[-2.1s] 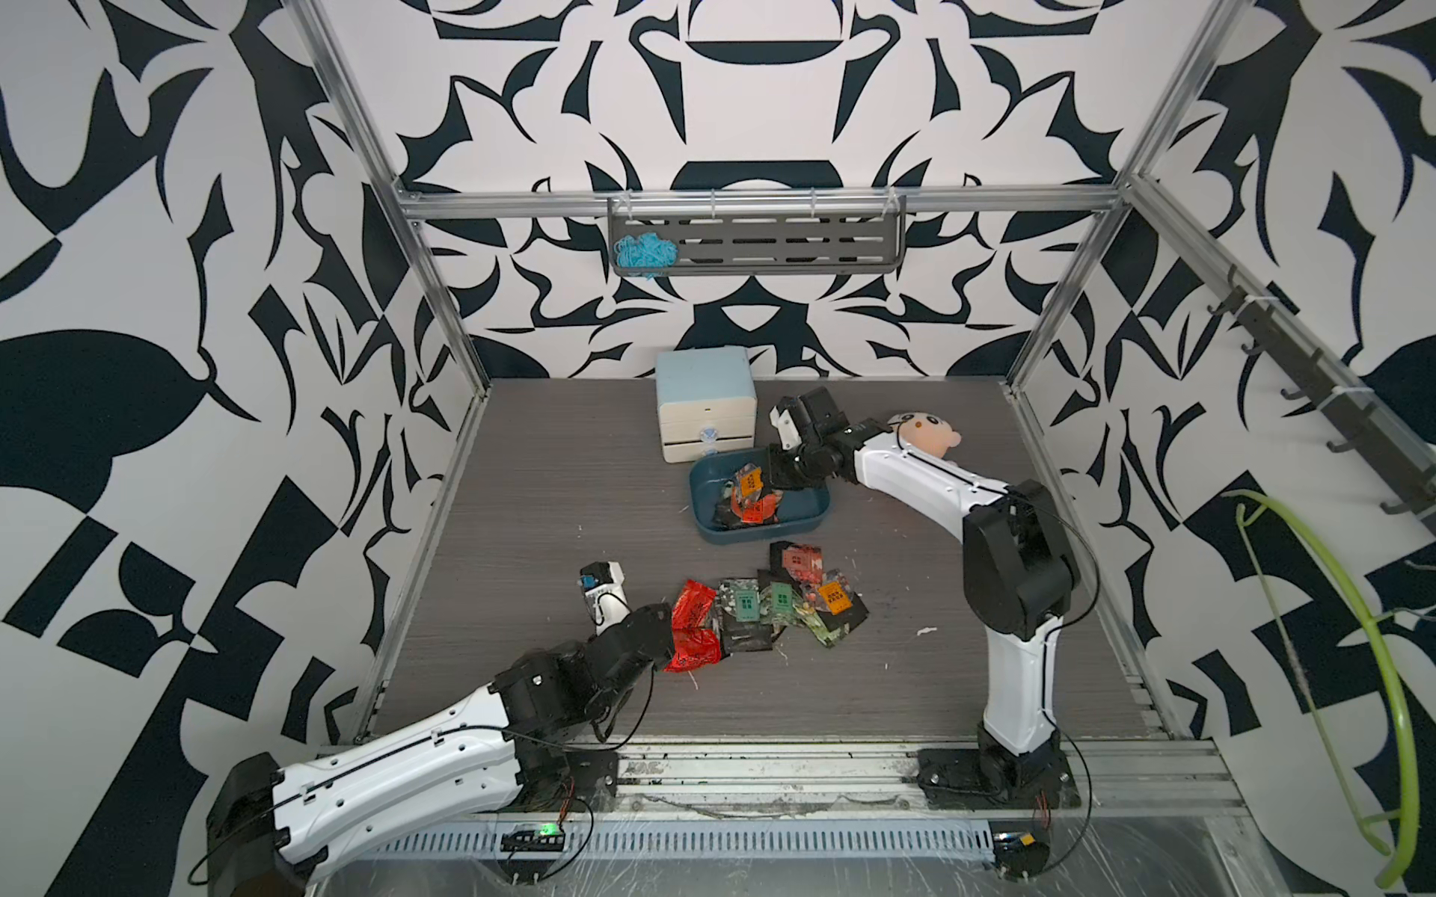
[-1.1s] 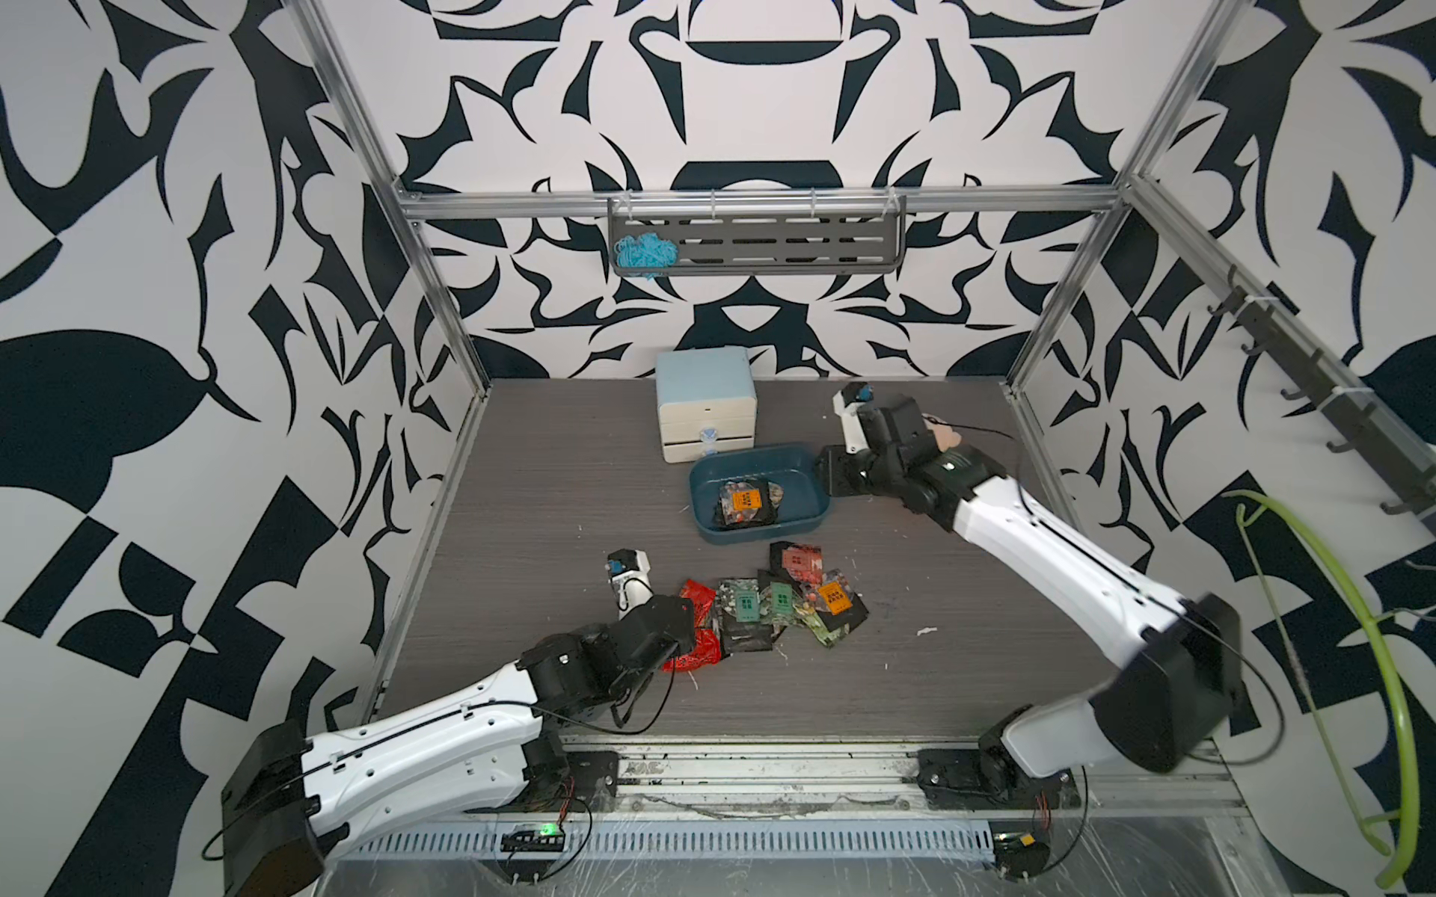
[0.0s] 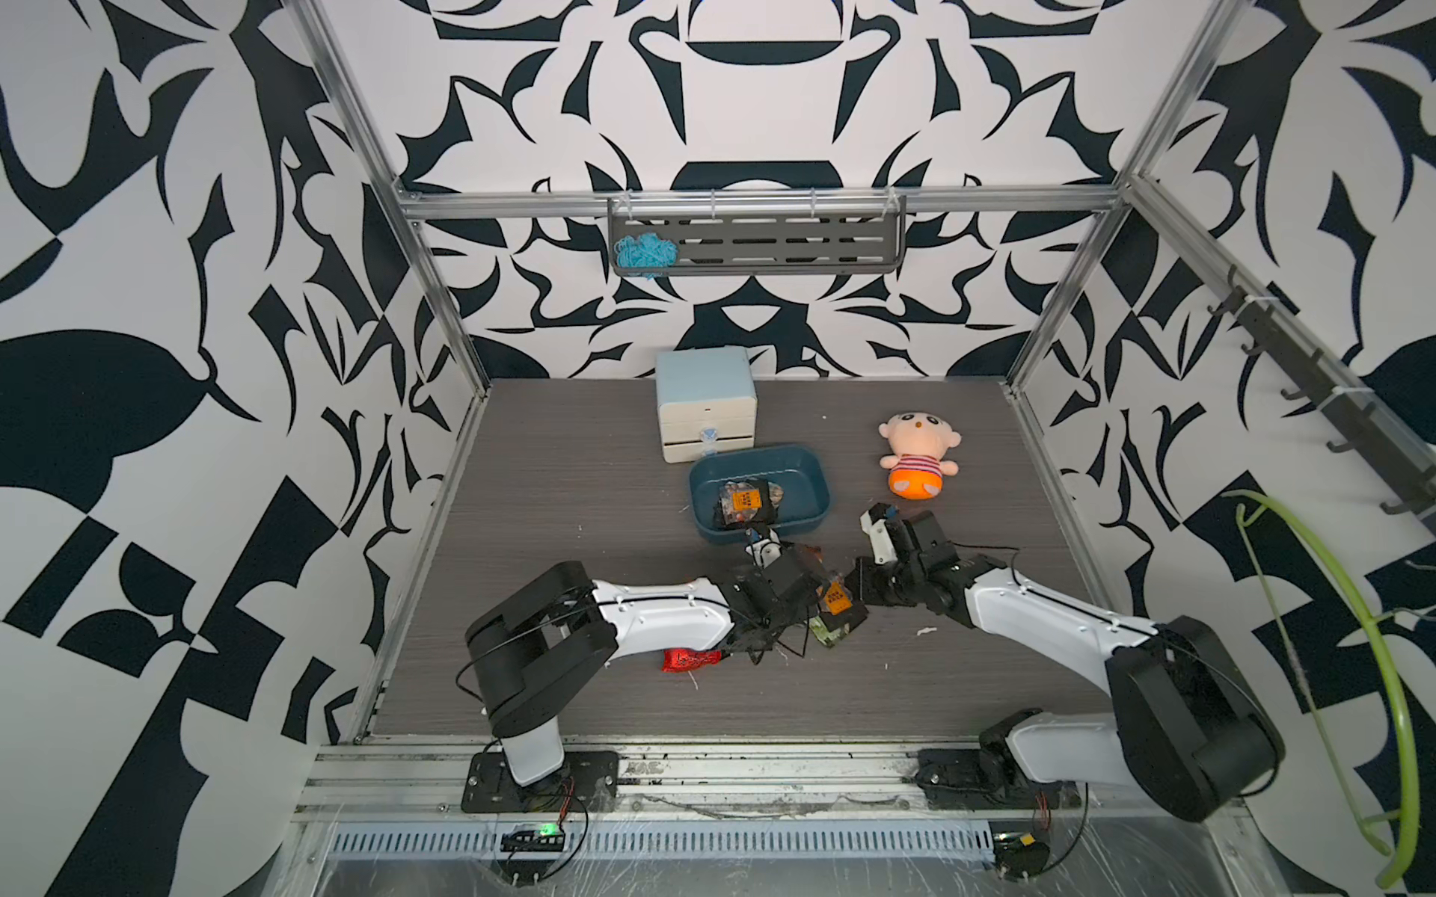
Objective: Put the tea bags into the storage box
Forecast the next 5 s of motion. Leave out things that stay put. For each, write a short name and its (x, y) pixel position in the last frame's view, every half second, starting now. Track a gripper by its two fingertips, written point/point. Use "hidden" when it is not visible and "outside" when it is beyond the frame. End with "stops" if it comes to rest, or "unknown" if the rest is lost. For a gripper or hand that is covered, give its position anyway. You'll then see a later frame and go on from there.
robot's left gripper: (793, 599)/(813, 591) (805, 600)/(823, 592) (806, 603)/(824, 596) (812, 602)/(826, 596) (820, 600)/(827, 597) (825, 603)/(826, 602) (823, 616)/(825, 615) (820, 615)/(821, 615) (817, 609)/(827, 604) (826, 607)/(834, 603) (831, 606)/(833, 605)

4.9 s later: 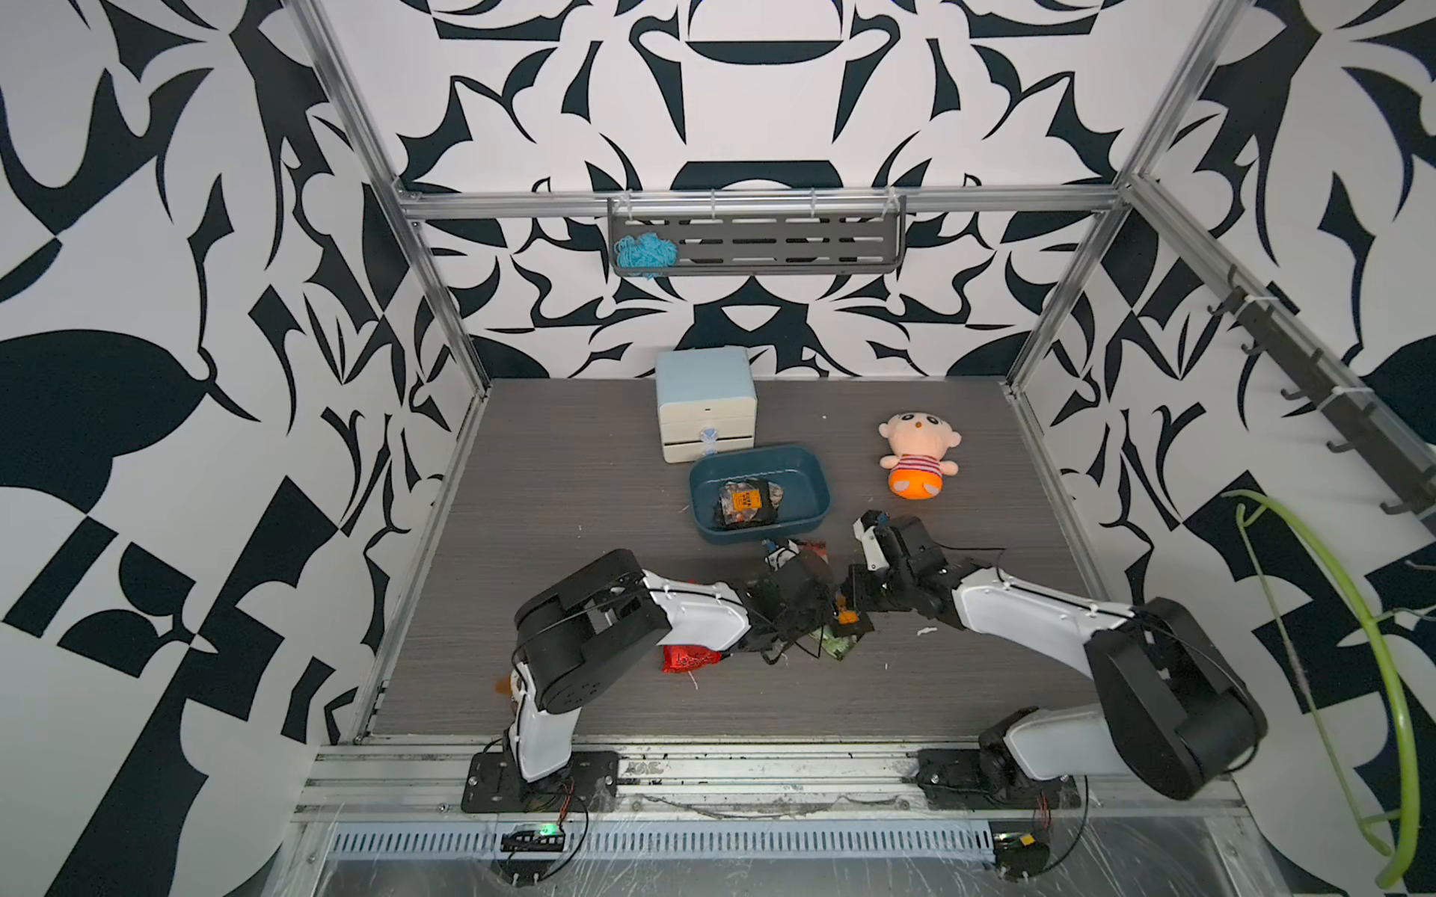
black tea bag with orange label: (846, 612) (833, 583) (797, 501) (782, 496) stops
robot's left gripper: (831, 606)/(833, 605) (821, 588)/(822, 588) (774, 485)/(775, 485) (765, 479)/(766, 479) (720, 485)/(745, 480) (784, 563)/(800, 563) (826, 624)/(831, 624) stops
robot's right gripper: (843, 590)/(844, 590) (884, 567)/(892, 568) (878, 579)/(890, 580) (873, 584)/(885, 585) (875, 580)/(887, 581) (864, 603)/(887, 607) (864, 627)/(889, 631) (859, 630)/(883, 634) (853, 632)/(877, 637) (846, 618)/(870, 625) (837, 604)/(853, 610)

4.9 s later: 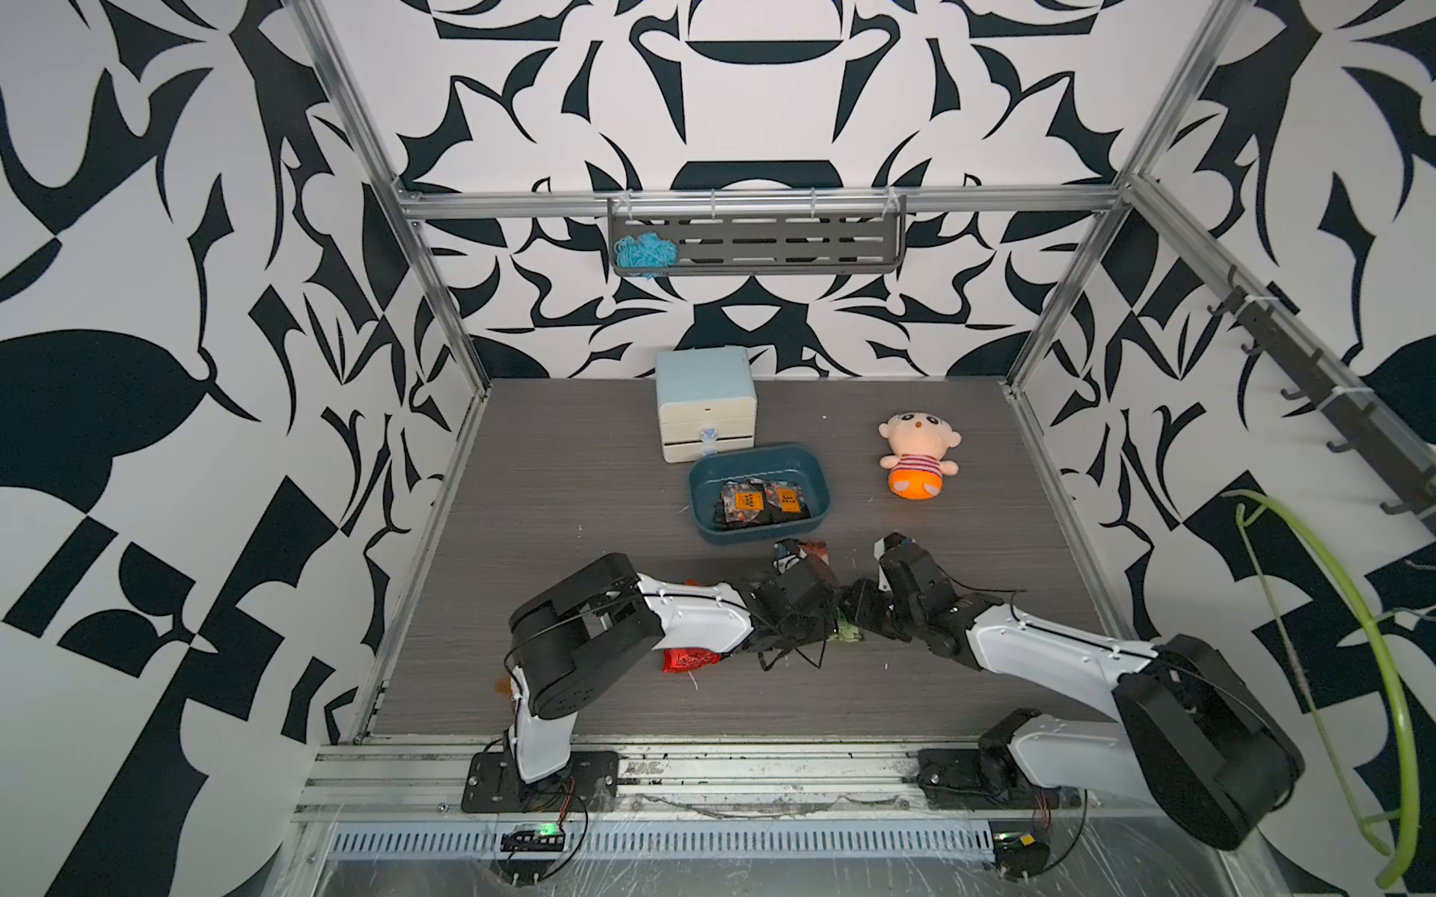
black tea bag with yellow-green label: (844, 621) (844, 623) (864, 582) (824, 527) (776, 500) (765, 498) stops
robot's left gripper: (829, 624)/(831, 624) (824, 631)/(825, 631) (797, 602)/(801, 602) (722, 604)/(729, 603) (669, 612)/(722, 602) (644, 616)/(697, 603) (641, 608)/(693, 595) (733, 593)/(786, 585) (751, 609)/(787, 601) stops
robot's right gripper: (839, 604)/(856, 611) (849, 615)/(850, 616) (885, 592)/(886, 592) (830, 504)/(831, 504) (774, 478)/(775, 478) (772, 477)/(785, 477) (839, 502)/(862, 501) (857, 611)/(878, 610) (826, 605)/(837, 604) (805, 610)/(811, 609) (802, 607)/(806, 607)

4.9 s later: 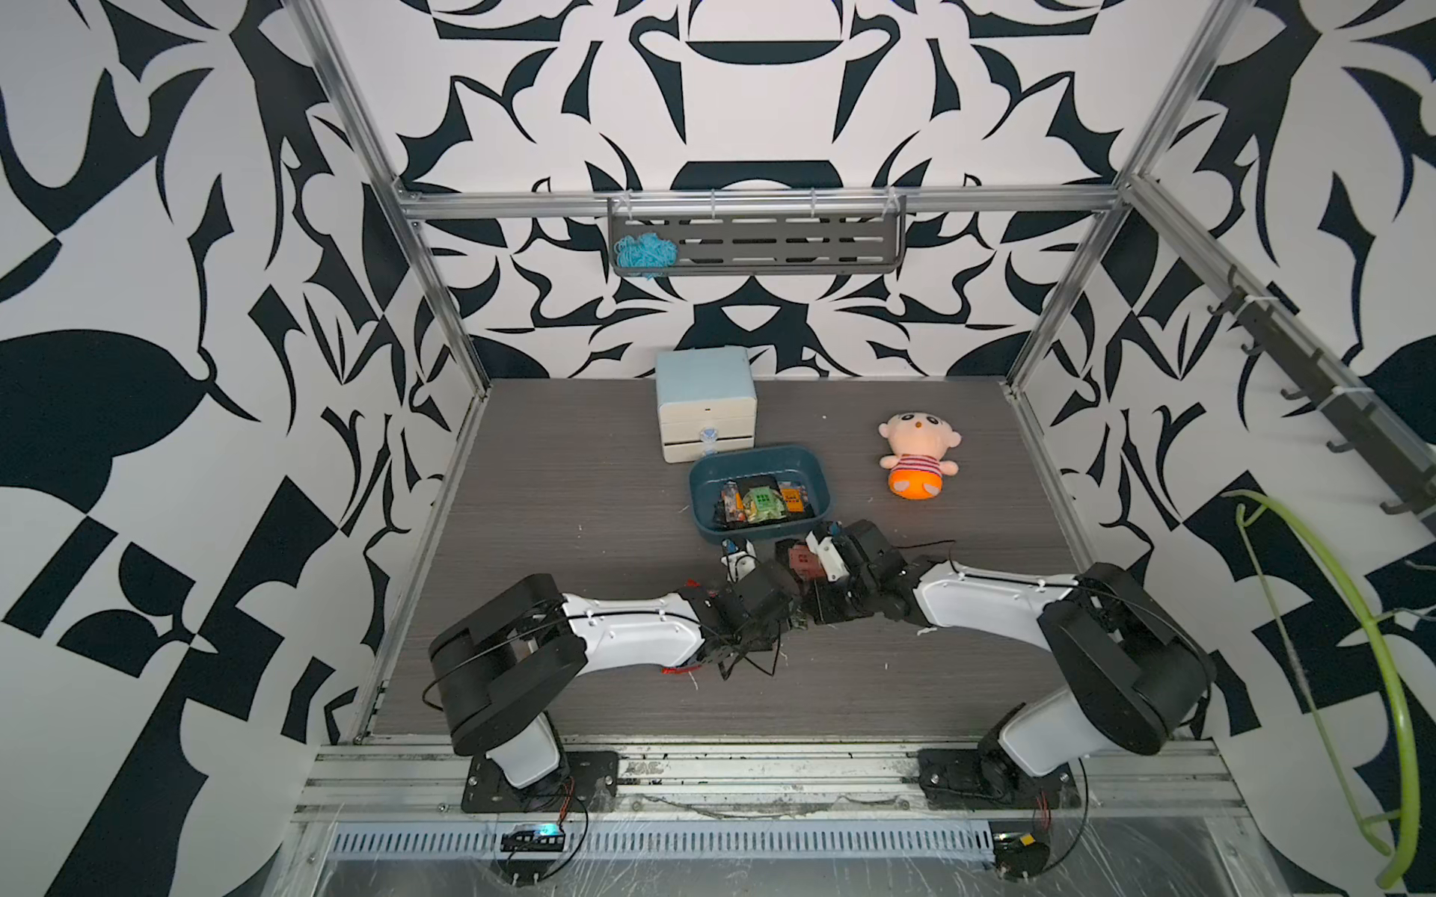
black tea bag with teal label: hidden hidden hidden (767, 600) hidden (767, 500) stops
robot's left gripper: (761, 610)/(786, 603) (769, 610)/(785, 605) (778, 610)/(780, 610) (768, 608)/(769, 607) (752, 519)/(753, 519) (782, 477)/(783, 477) (771, 486)/(775, 486) (711, 504)/(734, 500) (773, 572)/(792, 571) (789, 573)/(805, 572) (785, 564)/(801, 561)
robot's right gripper: (802, 607)/(806, 607) (801, 606)/(805, 606) (804, 609)/(809, 608) (842, 591)/(853, 590) (854, 586)/(872, 586) (854, 588)/(873, 588) (854, 590)/(874, 590) (854, 594)/(874, 593) (861, 580)/(881, 585) (843, 558)/(859, 562) (835, 568)/(849, 571)

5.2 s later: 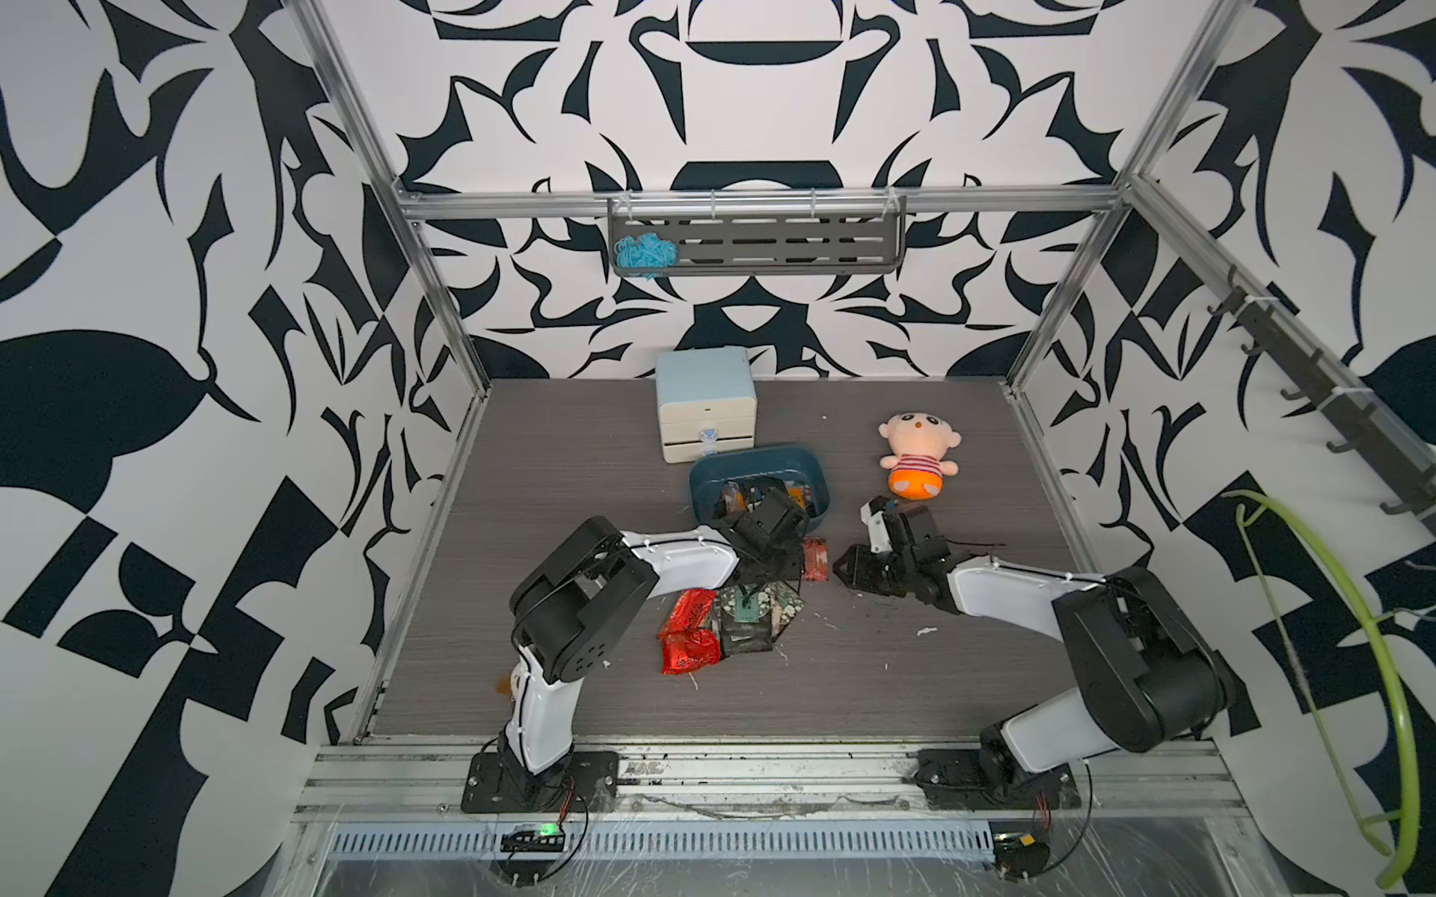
black tea bag with red label: (805, 561) (814, 562) (819, 565) (821, 567) (836, 565) (904, 536) (831, 479) (766, 481) (754, 495) stops
robot's left gripper: (785, 564)/(801, 561) (796, 571)/(807, 569) (804, 576)/(814, 574) (806, 576)/(815, 575) (791, 581)/(809, 578) (708, 584)/(753, 572) (664, 604)/(705, 589) (631, 615)/(672, 596) (624, 620)/(663, 601) (656, 617)/(689, 604) (705, 597)/(730, 590)
robot's right gripper: (833, 569)/(847, 572) (825, 564)/(841, 568) (825, 565)/(838, 568) (830, 570)/(832, 570) (851, 567)/(852, 568) (920, 543)/(921, 543) (845, 478)/(847, 478) (750, 472)/(751, 472) (776, 474)/(796, 472) (823, 500)/(847, 496) (774, 595)/(788, 590)

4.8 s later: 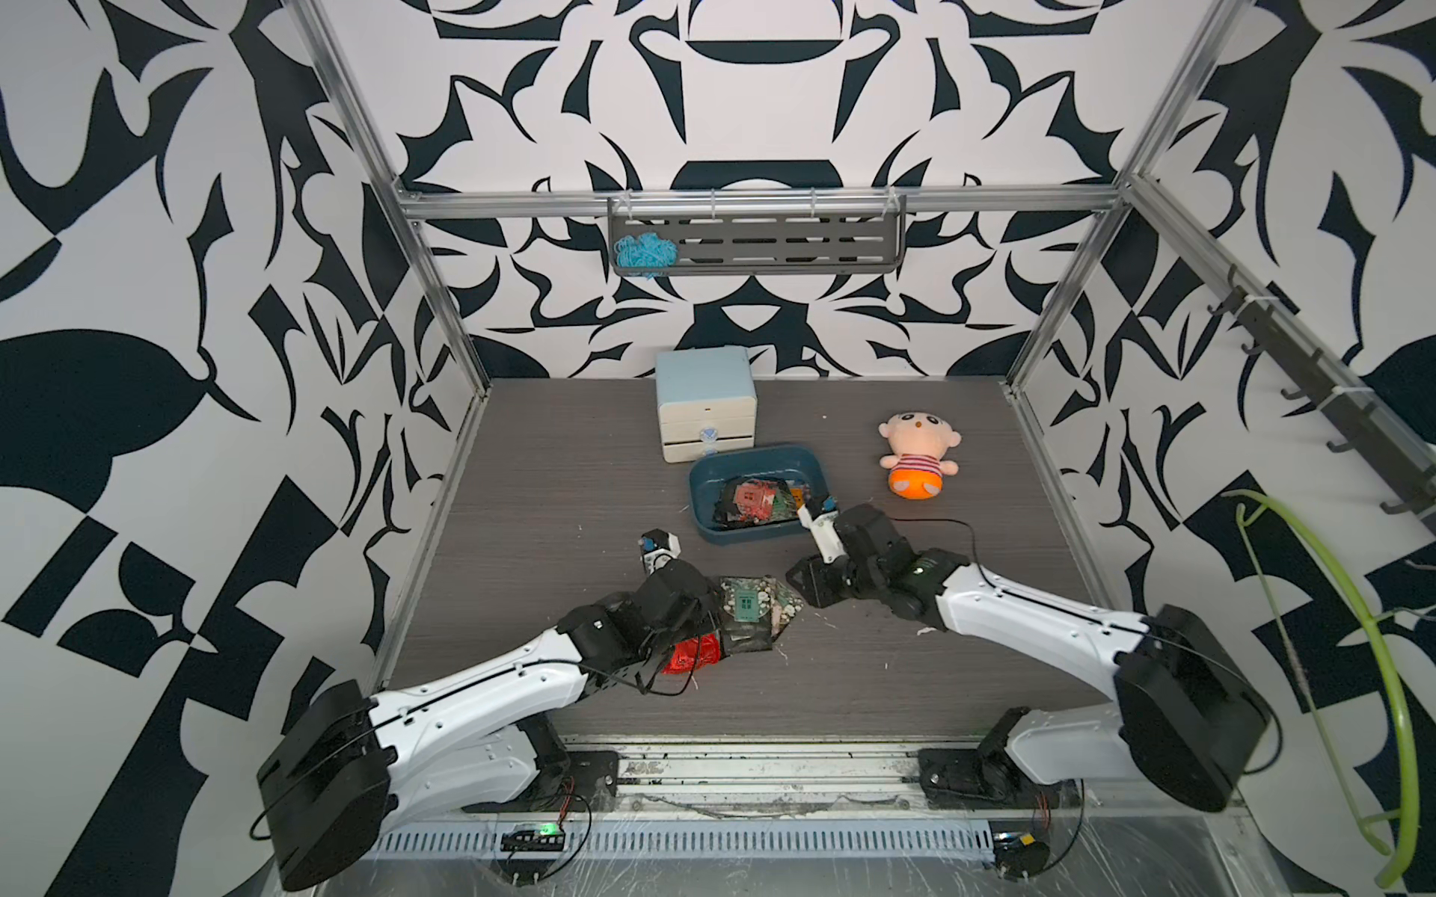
black tea bag with teal label: (745, 601) (745, 601) (748, 601) (751, 601) (753, 600) (749, 596) (746, 575) (765, 530) (783, 484) (788, 496) (791, 496)
robot's left gripper: (695, 602)/(723, 593) (712, 603)/(731, 598) (718, 605)/(734, 601) (725, 599)/(737, 596) (735, 600)/(742, 598) (744, 600)/(745, 600) (739, 560)/(740, 560) (759, 486)/(760, 486) (780, 465)/(781, 465) (773, 477)/(788, 475) (738, 489)/(765, 485)
robot's right gripper: (787, 578)/(805, 572) (770, 600)/(777, 596) (769, 604)/(774, 601) (766, 603)/(771, 601) (766, 604)/(770, 602) (778, 591)/(783, 588) (835, 558)/(853, 555) stops

